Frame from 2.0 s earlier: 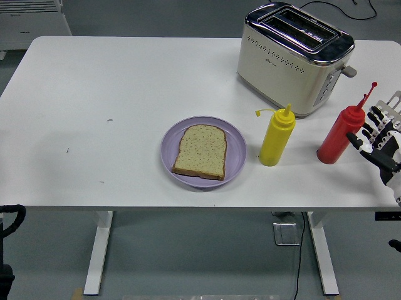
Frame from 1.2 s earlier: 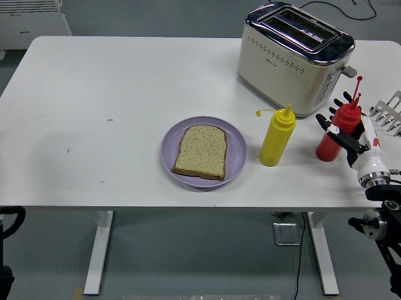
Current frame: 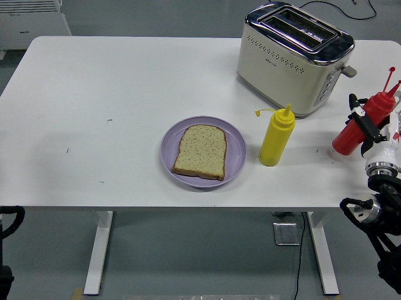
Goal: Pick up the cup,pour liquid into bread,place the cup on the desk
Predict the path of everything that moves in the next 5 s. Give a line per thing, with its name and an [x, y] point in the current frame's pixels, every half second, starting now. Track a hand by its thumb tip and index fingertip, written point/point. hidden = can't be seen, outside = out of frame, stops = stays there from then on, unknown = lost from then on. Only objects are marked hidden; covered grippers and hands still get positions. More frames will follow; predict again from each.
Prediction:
red squeeze bottle: [365, 122] [383, 77] [345, 35] [297, 41] [279, 55] [280, 51] [292, 36] [303, 24] [342, 17] [381, 53] [391, 85]
right robot hand: [352, 96]/[360, 101] [369, 49]/[376, 53] [315, 32]/[323, 19] [271, 58]/[277, 25] [257, 79]/[250, 47] [258, 75]/[247, 41] [266, 58]/[257, 22] [278, 44]/[272, 16] [322, 28]/[316, 12] [373, 43]/[368, 29] [390, 68]/[387, 56]

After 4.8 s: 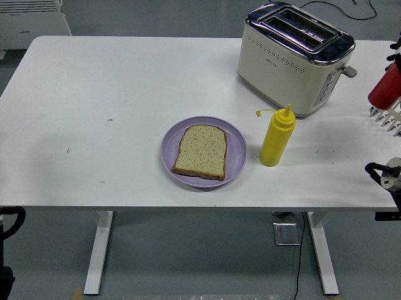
red squeeze bottle: [396, 76] [384, 100] [365, 116] [346, 126] [339, 129] [340, 128] [340, 131] [339, 134] stops
right robot hand: [397, 56]/[392, 46] [380, 86]/[381, 70] [356, 106]/[360, 89] [334, 118]/[337, 100] [328, 120]/[331, 104] [328, 120]/[331, 103] [327, 125]/[329, 108] [325, 128]/[336, 109] [335, 128]/[368, 104] [373, 131]/[392, 119] outside

